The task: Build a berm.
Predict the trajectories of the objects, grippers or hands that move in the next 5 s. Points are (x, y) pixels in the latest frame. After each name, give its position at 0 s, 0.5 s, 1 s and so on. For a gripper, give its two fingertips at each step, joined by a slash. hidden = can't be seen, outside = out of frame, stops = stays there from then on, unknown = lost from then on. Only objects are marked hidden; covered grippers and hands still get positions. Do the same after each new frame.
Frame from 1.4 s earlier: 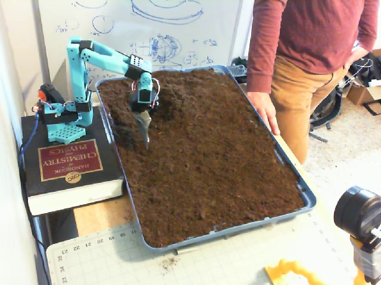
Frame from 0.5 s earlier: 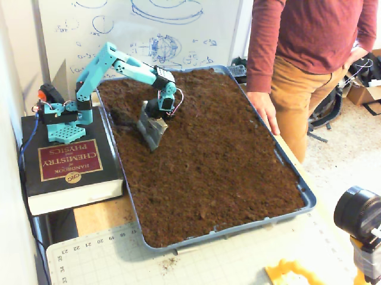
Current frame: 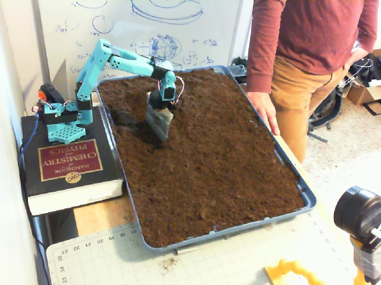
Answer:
gripper with scoop blade: (163, 140)/(166, 140) (154, 142)/(156, 142) (144, 145)/(147, 144) (156, 145)/(159, 145) (179, 137)/(182, 136) (181, 124)/(183, 122) (154, 123)/(157, 123) (141, 132)/(143, 131) (154, 132)/(156, 131) (171, 126)/(173, 124) (177, 126)/(179, 125)

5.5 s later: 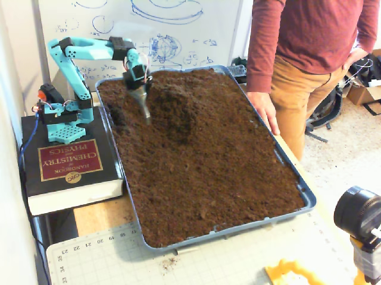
gripper with scoop blade: (147, 122)/(149, 121) (136, 123)/(138, 123) (145, 123)/(148, 123) (155, 123)/(157, 122) (162, 121)/(165, 120) (168, 116)/(170, 115) (173, 111)/(176, 110) (151, 116)/(153, 115) (136, 149)/(139, 148) (133, 173)/(136, 172) (137, 174)/(140, 173)

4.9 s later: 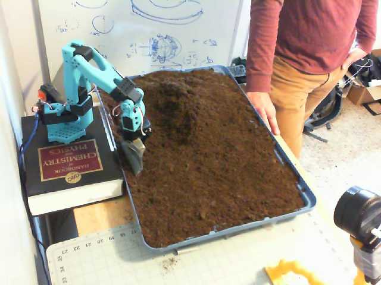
gripper with scoop blade: (137, 174)/(140, 173) (138, 175)/(141, 173) (134, 174)/(137, 173) (132, 172)/(135, 171) (140, 166)/(142, 165) (143, 169)/(146, 169) (160, 172)/(163, 172) (164, 173)/(167, 172) (168, 172)/(171, 172) (177, 165)/(180, 164) (194, 149)/(197, 148)

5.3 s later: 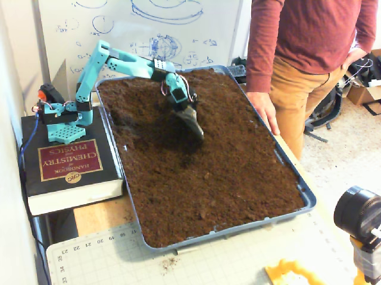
gripper with scoop blade: (201, 140)/(204, 138) (202, 121)/(205, 120) (159, 125)/(161, 124) (133, 144)/(135, 144) (134, 145)/(137, 144) (142, 143)/(144, 143) (140, 141)/(143, 140) (134, 143)/(137, 142) (144, 142)/(146, 142) (162, 137)/(165, 137) (176, 132)/(178, 131)

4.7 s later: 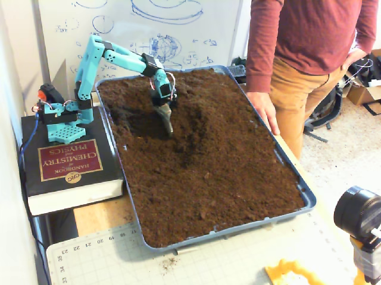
gripper with scoop blade: (170, 135)/(172, 135) (180, 129)/(183, 129) (158, 120)/(160, 119) (145, 123)/(147, 122) (136, 122)/(138, 122) (137, 122)/(140, 121) (139, 121)/(142, 120) (152, 115)/(155, 114) (157, 112)/(160, 112) (147, 117)/(149, 116) (140, 121)/(142, 120)

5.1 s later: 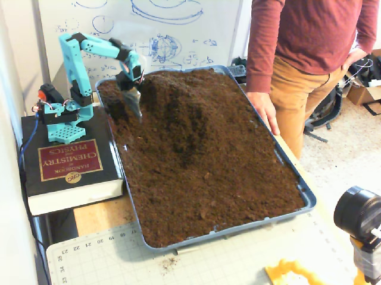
gripper with scoop blade: (139, 121)/(142, 121) (140, 124)/(142, 123) (145, 124)/(147, 123) (152, 122)/(155, 121) (157, 121)/(160, 120) (160, 121)/(163, 120) (163, 116)/(166, 115) (171, 103)/(174, 102) (181, 90)/(184, 89) (206, 87)/(208, 85) (232, 88)/(234, 86)

